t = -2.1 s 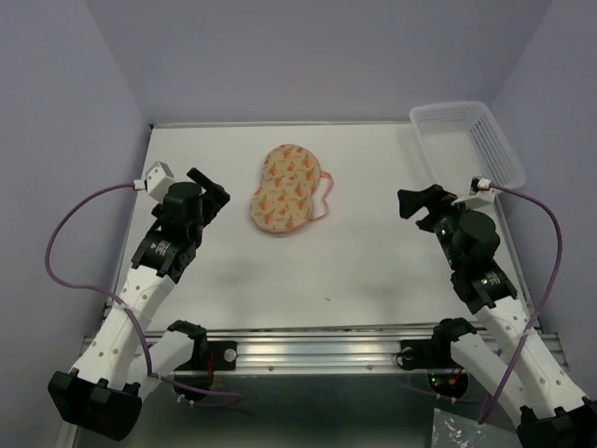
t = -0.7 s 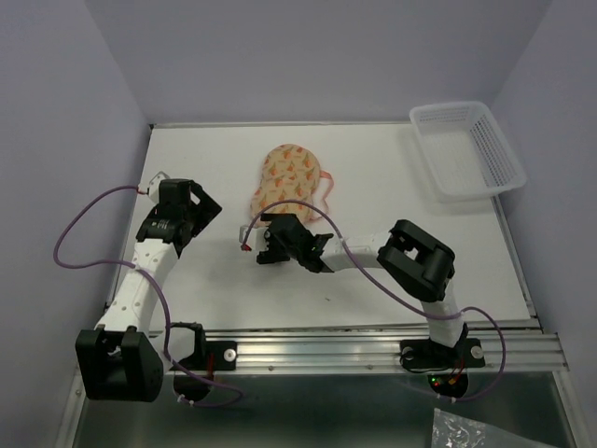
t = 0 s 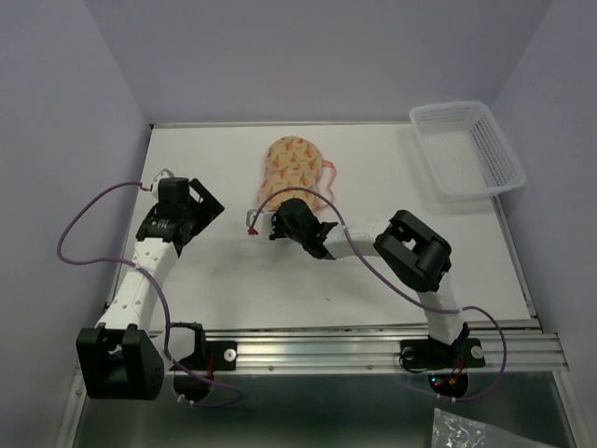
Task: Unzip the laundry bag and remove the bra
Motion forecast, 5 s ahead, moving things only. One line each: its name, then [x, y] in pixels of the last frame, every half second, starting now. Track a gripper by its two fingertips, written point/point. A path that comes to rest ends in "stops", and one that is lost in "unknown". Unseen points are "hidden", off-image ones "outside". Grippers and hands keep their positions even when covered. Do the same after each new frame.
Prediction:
peach patterned laundry bag: [292, 179] [296, 184] [305, 193] [306, 194] [307, 196] [300, 195] [294, 194] stops
robot's left gripper: [197, 228]/[220, 207] [229, 202]/[254, 190] [257, 213]/[277, 197] [284, 217]/[292, 209] [293, 214]/[293, 214] [285, 205]/[285, 205] [281, 207]/[281, 207] [282, 209]/[282, 209] [284, 207]/[284, 207] [285, 208]/[285, 208] [289, 217]/[289, 217]
robot's right gripper: [279, 213]/[279, 213] [289, 196]/[289, 195] [303, 215]/[303, 215] [305, 223]/[305, 222] [313, 228]/[316, 221] [297, 231]/[311, 213] [291, 231]/[302, 224] [285, 225]/[300, 217] [285, 213]/[297, 210] [294, 211]/[295, 211] [298, 224]/[300, 224]

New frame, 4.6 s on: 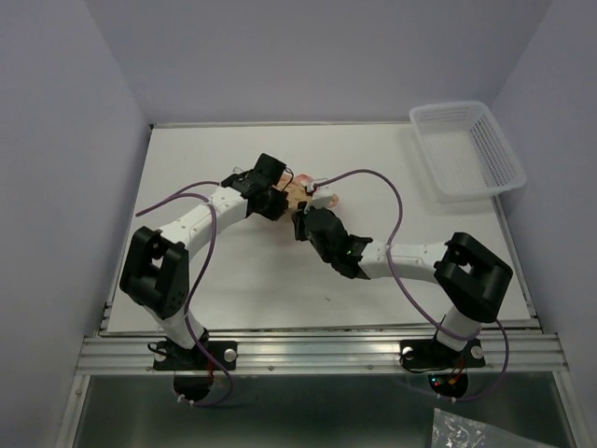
robot's left gripper: [285, 210]/[285, 210] [288, 217]/[288, 217] [266, 211]/[266, 211] [274, 210]/[274, 210] [276, 211]/[276, 211] [279, 210]/[279, 210] [280, 215]/[280, 215] [280, 213]/[280, 213] [287, 207]/[287, 207] [260, 194]/[286, 188] [279, 225]/[302, 216]
robot's right gripper: [294, 213]/[295, 213] [300, 228]/[301, 228] [310, 229]/[310, 229] [291, 239]/[296, 233] [280, 228]/[289, 218] [286, 214]/[286, 214] [292, 229]/[292, 229] [306, 235]/[306, 235] [316, 235]/[316, 235] [313, 241]/[313, 241] [305, 231]/[305, 231]

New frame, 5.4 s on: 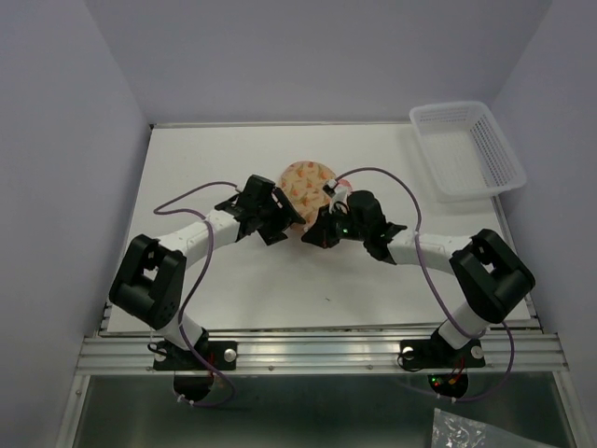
peach patterned laundry bag: [309, 194] [318, 195] [320, 193] [315, 187] [314, 185] [322, 194] [324, 198] [329, 205] [336, 211] [321, 203] [315, 191]
robot's left gripper: [287, 236]/[304, 221] [302, 228]/[302, 228] [290, 214]/[290, 214] [285, 206]/[285, 206] [281, 200]/[281, 200] [262, 195]/[274, 191] [280, 226]/[293, 219] [285, 236]/[295, 226] [293, 229]/[293, 229] [277, 212]/[277, 212] [275, 196]/[275, 196]
robot's right gripper: [299, 239]/[299, 239] [302, 247]/[302, 247] [308, 242]/[308, 242] [320, 234]/[320, 234] [321, 229]/[321, 229] [312, 233]/[312, 233] [302, 239]/[302, 239] [295, 244]/[295, 244] [298, 246]/[298, 246] [308, 237]/[308, 237] [313, 222]/[313, 222]

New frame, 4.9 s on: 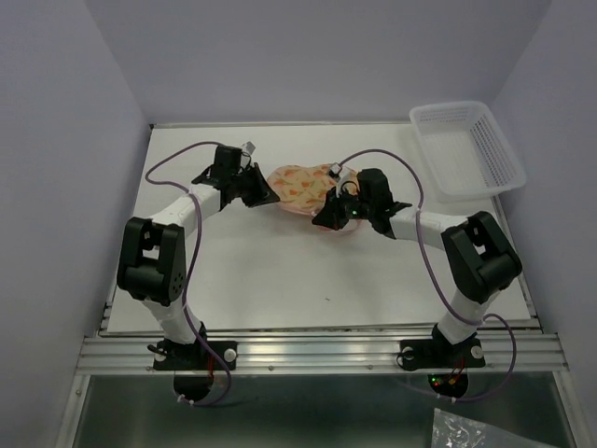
peach patterned laundry bag: [315, 190] [315, 192] [318, 197] [326, 207] [327, 213] [328, 224] [322, 224] [316, 221] [293, 211] [295, 206] [305, 209]
robot's left gripper: [276, 199]/[276, 199] [274, 200]/[274, 200] [271, 199]/[273, 199] [252, 203]/[267, 196] [278, 228]/[292, 216] [293, 226]/[294, 225] [292, 224]/[292, 224] [280, 217]/[280, 217] [251, 215]/[251, 215] [251, 206]/[251, 206] [236, 198]/[247, 191]
robot's right gripper: [314, 221]/[314, 221] [313, 227]/[313, 227] [304, 230]/[304, 230] [299, 235]/[299, 235] [292, 238]/[292, 238] [292, 241]/[292, 241] [294, 243]/[294, 243] [304, 242]/[304, 242] [336, 243]/[336, 243] [346, 231]/[346, 231] [333, 239]/[333, 239]

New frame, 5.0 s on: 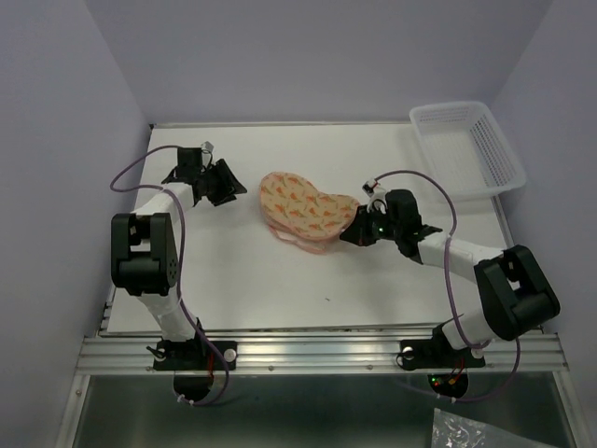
peach patterned laundry bag: [306, 209] [298, 209] [293, 215] [290, 214] [293, 213] [292, 212] [276, 204] [248, 192] [256, 197] [263, 208] [263, 209]
robot's left gripper: [236, 197]/[247, 190] [261, 226]/[275, 218] [276, 249]/[295, 229] [280, 260]/[295, 239] [290, 250]/[290, 250] [285, 240]/[285, 240] [270, 231]/[270, 231] [239, 216]/[239, 216] [245, 221]/[245, 221] [258, 229]/[258, 229] [262, 230]/[262, 230]
robot's right gripper: [338, 237]/[338, 237] [314, 249]/[314, 249] [298, 267]/[298, 267] [294, 262]/[294, 262] [290, 265]/[290, 265] [299, 255]/[299, 255] [311, 245]/[311, 245] [340, 237]/[340, 237] [313, 244]/[318, 240] [295, 245]/[306, 237] [290, 247]/[301, 239]

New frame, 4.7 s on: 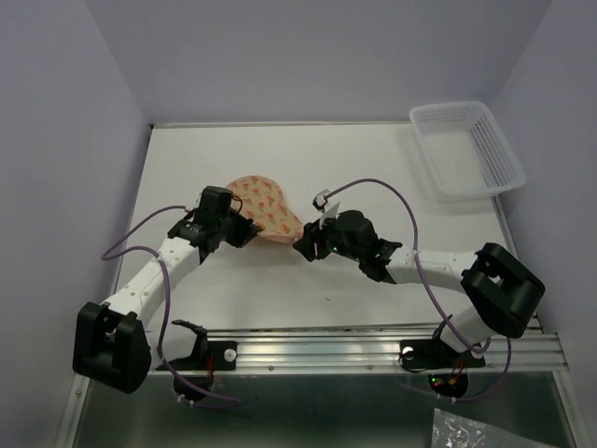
peach patterned laundry bag: [262, 209] [263, 210] [265, 210] [265, 209] [264, 208] [267, 208] [275, 216] [274, 222] [272, 223] [273, 227] [279, 228]
robot's left gripper: [260, 229]/[260, 229] [262, 230]/[262, 230] [263, 231]/[263, 231] [262, 231]/[262, 231] [253, 230]/[253, 230] [248, 229]/[248, 228] [249, 242]/[272, 225] [260, 264]/[279, 243] [254, 279]/[271, 256] [256, 281]/[269, 261] [261, 263]/[261, 263]
robot's right gripper: [292, 244]/[303, 236] [292, 246]/[301, 240] [293, 245]/[301, 240] [300, 242]/[300, 242] [311, 236]/[311, 236] [307, 230]/[307, 230] [303, 246]/[303, 246] [286, 259]/[286, 259] [286, 260]/[286, 260] [283, 268]/[283, 268] [292, 268]/[292, 268]

